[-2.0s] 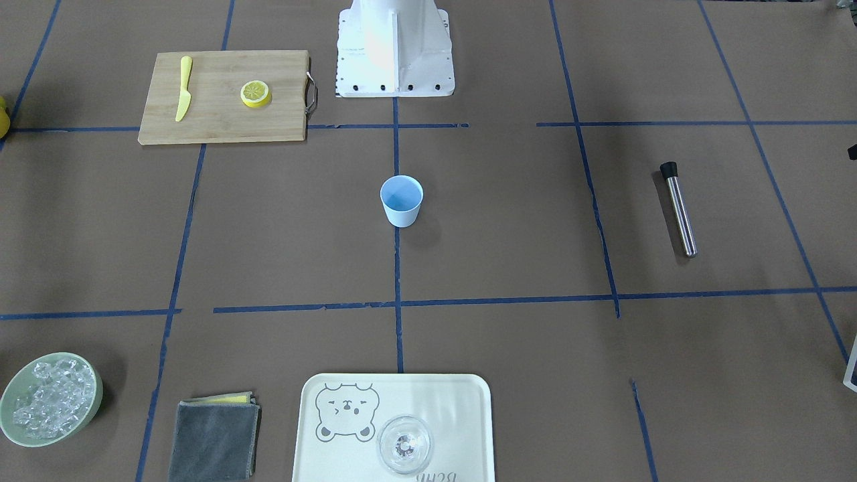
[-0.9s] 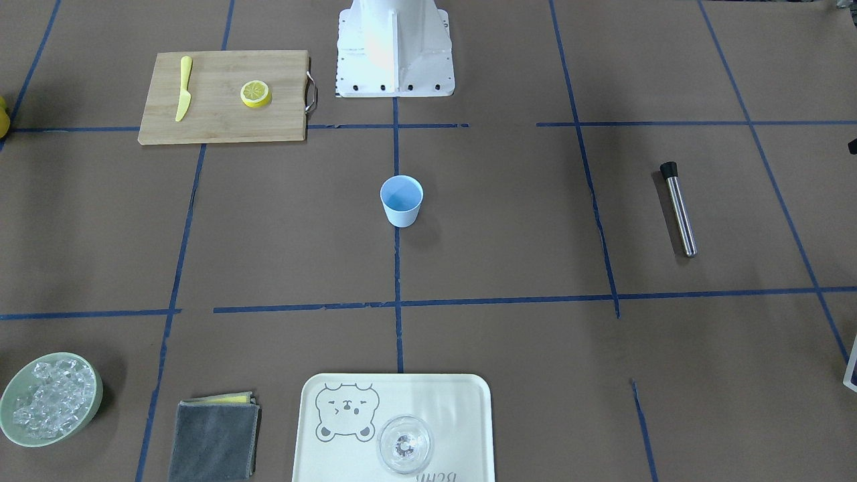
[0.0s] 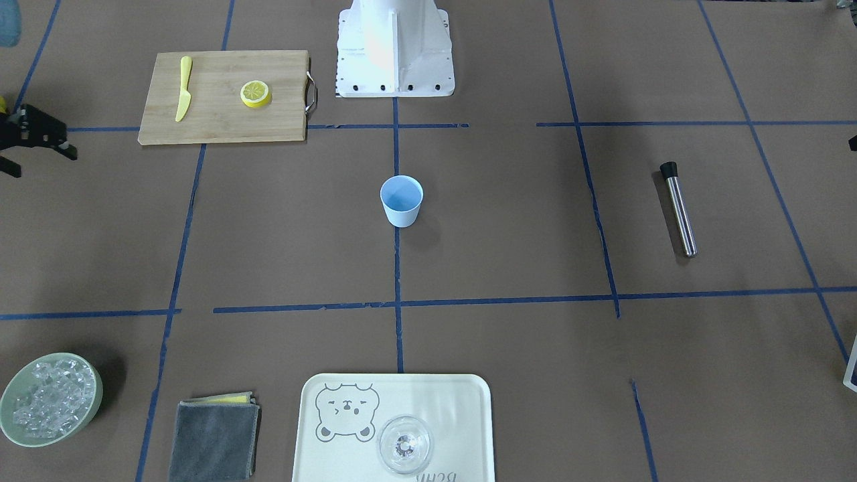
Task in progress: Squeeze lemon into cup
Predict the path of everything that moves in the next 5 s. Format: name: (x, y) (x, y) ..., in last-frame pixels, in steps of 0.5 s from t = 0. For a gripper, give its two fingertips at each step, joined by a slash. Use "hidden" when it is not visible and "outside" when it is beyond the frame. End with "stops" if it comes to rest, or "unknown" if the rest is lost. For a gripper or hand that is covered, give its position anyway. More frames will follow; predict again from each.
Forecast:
robot's right gripper: (76, 155)/(24, 171) (211, 116)/(169, 128) (260, 82)/(219, 86) (261, 87)/(220, 87) (271, 90)/(231, 91) (274, 94)/(235, 95) (270, 97)/(237, 97) (266, 98)/(243, 99) (262, 98)/(244, 98) (259, 93)/(241, 94) (260, 88)/(241, 89)

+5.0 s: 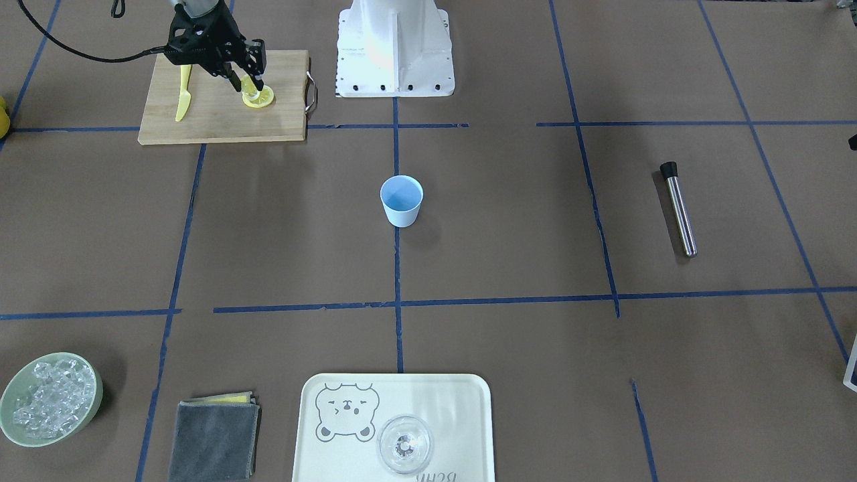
lemon slice: (249, 86) (295, 108) (341, 129) (374, 152) (391, 175) (400, 193) (400, 203) stops
robot's left gripper: outside/(852, 147) outside/(852, 147) outside/(852, 147) outside/(852, 147) outside/(852, 147) outside/(849, 146) outside/(849, 146) outside/(840, 154) (817, 209)/(770, 199) (744, 230)/(702, 227) (717, 238)/(675, 233)
robot's right gripper: (260, 88)/(241, 89) (291, 99)/(272, 100) (352, 123)/(331, 124) (390, 158)/(369, 157) (409, 182)/(387, 180) (413, 196)/(390, 194) (415, 197)/(380, 193) (412, 190)/(369, 186) (328, 185)/(283, 182) (252, 201)/(204, 200) (244, 203)/(196, 201)

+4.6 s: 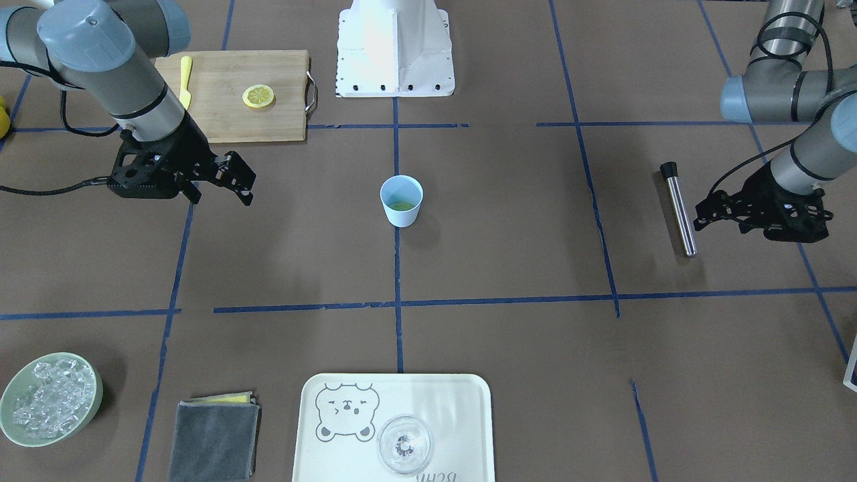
steel muddler with black tip: (679, 209) (679, 209) (679, 209) (679, 209) (683, 209) (659, 197) (607, 177) (549, 155) (491, 134) (438, 130) (421, 140)
robot's left gripper: (738, 231)/(696, 227) (714, 238)/(673, 233) (703, 237)/(666, 233) (703, 240)/(669, 237) (689, 241)/(676, 239) (667, 231)/(653, 228) (592, 207)/(578, 199) (530, 173)/(515, 163) (489, 149)/(473, 136) (435, 140)/(421, 124) (414, 144)/(399, 131)
robot's right gripper: (249, 202)/(201, 200) (244, 203)/(196, 201) (246, 201)/(198, 199) (247, 200)/(199, 199) (248, 200)/(200, 199) (249, 199)/(202, 198) (247, 198)/(200, 198) (247, 199)/(200, 198) (246, 200)/(199, 199) (235, 202)/(187, 200) (203, 206)/(156, 202)

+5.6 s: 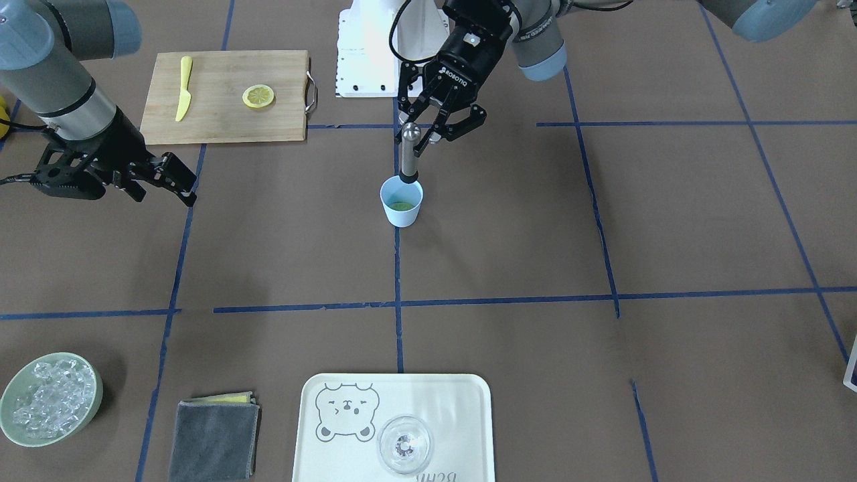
steel muddler with black tip: (408, 154) (404, 163) (400, 173) (397, 180) (397, 183) (397, 185) (393, 179) (386, 166) (392, 161) (433, 175) (473, 190)
robot's left gripper: (413, 151)/(396, 141) (407, 163)/(390, 154) (402, 170)/(387, 161) (397, 177)/(382, 168) (395, 181)/(380, 174) (396, 183)/(381, 175) (396, 183)/(381, 176) (382, 168)/(367, 160) (379, 135)/(362, 126) (402, 138)/(383, 131) (452, 189)/(435, 182)

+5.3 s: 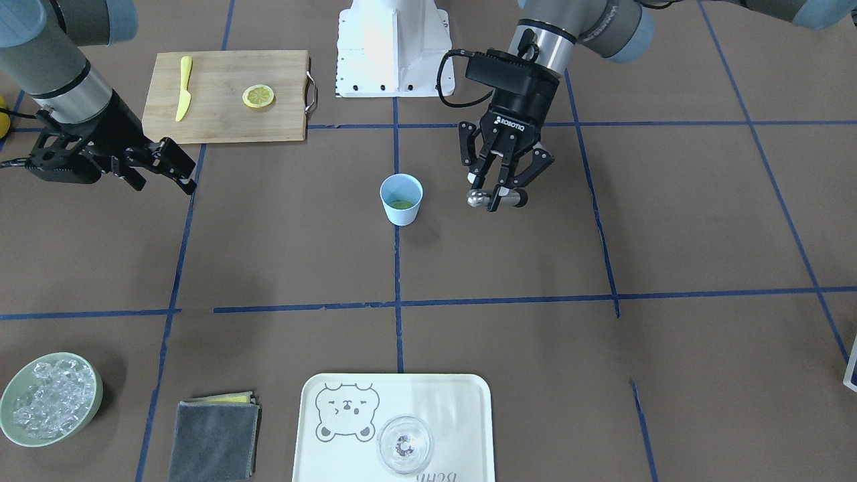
steel muddler with black tip: (497, 198) (588, 195) (637, 197) (680, 200) (686, 203) (685, 205) stops
robot's left gripper: (487, 209)/(471, 201) (580, 217)/(565, 209) (669, 214)/(654, 212) (694, 232)/(679, 232) (698, 233)/(683, 233) (696, 236)/(683, 236) (694, 239)/(680, 239) stops

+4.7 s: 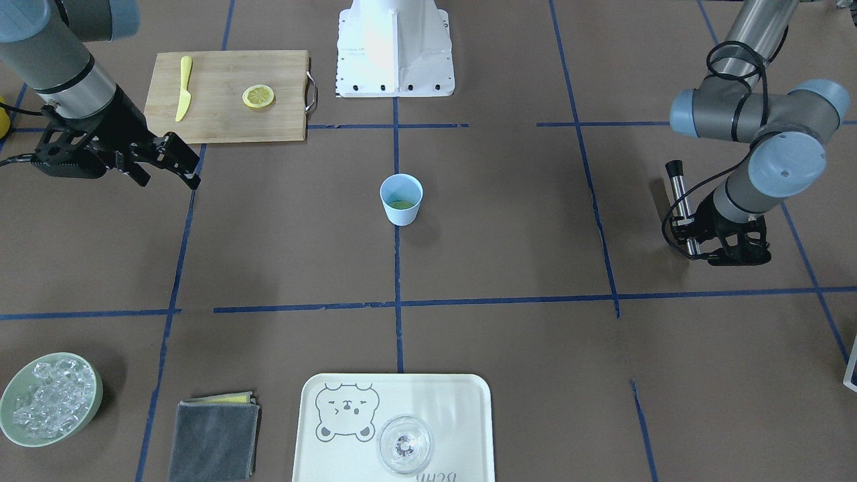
robot's left gripper: (693, 241)/(679, 241) (699, 241)/(673, 241) (718, 243)/(678, 242) (824, 242)/(767, 235) outside/(846, 202) outside outside outside outside outside outside
robot's right gripper: (196, 186)/(149, 183) (196, 185)/(149, 182) (197, 180)/(150, 178) (164, 182)/(115, 180) (65, 185)/(12, 189) outside outside outside outside outside outside

